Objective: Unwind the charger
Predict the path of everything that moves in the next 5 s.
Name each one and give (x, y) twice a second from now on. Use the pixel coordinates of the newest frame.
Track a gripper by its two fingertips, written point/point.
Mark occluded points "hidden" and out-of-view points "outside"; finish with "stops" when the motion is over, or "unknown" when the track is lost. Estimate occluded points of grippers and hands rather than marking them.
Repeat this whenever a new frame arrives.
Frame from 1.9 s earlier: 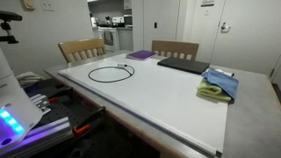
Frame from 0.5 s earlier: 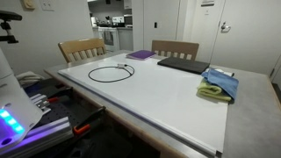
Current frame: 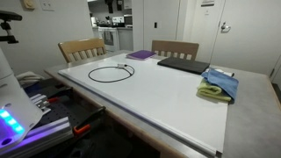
gripper: (120, 11)/(112, 13) (123, 22)/(117, 23) (126, 34)/(121, 33) (125, 42)/(121, 40) (125, 52)/(123, 49) (125, 61)/(123, 59) (124, 63)/(122, 61) (124, 64)/(122, 62) (123, 66)/(122, 63) stops

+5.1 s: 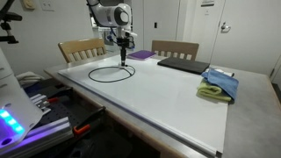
white charger with black cable: (115, 72) (117, 71) (118, 71) (121, 71) (123, 73) (124, 76) (124, 77) (123, 81) (124, 84) (122, 85) (122, 86)
gripper: (123, 66)/(123, 65) (127, 62)/(127, 61) (128, 61)/(129, 60) (135, 61)/(137, 60) (143, 65)/(148, 64) (150, 71)/(158, 70) (150, 73)/(158, 72) (152, 80)/(161, 79) (158, 83)/(167, 85) (152, 89)/(158, 94) (148, 81)/(158, 87)

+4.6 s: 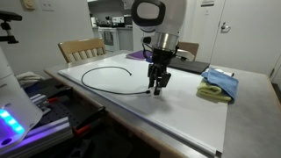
gripper: (151, 89)/(156, 94) (148, 79)/(160, 83) (148, 63)/(164, 62) (145, 57)/(163, 55) (134, 53)/(151, 53) (123, 61)/(139, 60) (119, 62)/(133, 61) (126, 70)/(138, 67) (129, 70)/(140, 68) stops

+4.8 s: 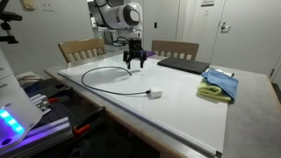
gripper: (130, 69)/(141, 68) (126, 72)/(138, 71) (123, 75)/(136, 71) (120, 77)/(133, 72) (119, 75)/(131, 69) (125, 80)/(136, 74) (124, 78)/(135, 73) (125, 77)/(135, 74) (130, 75)/(133, 73) (132, 71)/(133, 71) (129, 67)/(129, 66)

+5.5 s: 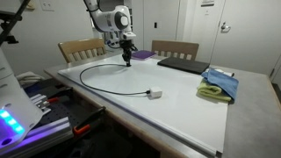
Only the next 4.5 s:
white charger with black cable: (121, 85) (118, 84) (116, 84) stops
gripper: (128, 66)/(129, 66) (121, 64)/(121, 63) (114, 60)/(113, 60) (106, 60)/(105, 60) (106, 60)/(106, 60) (103, 59)/(103, 59) (96, 57)/(95, 57) (91, 59)/(90, 59) (93, 58)/(90, 58) (100, 54)/(91, 53)

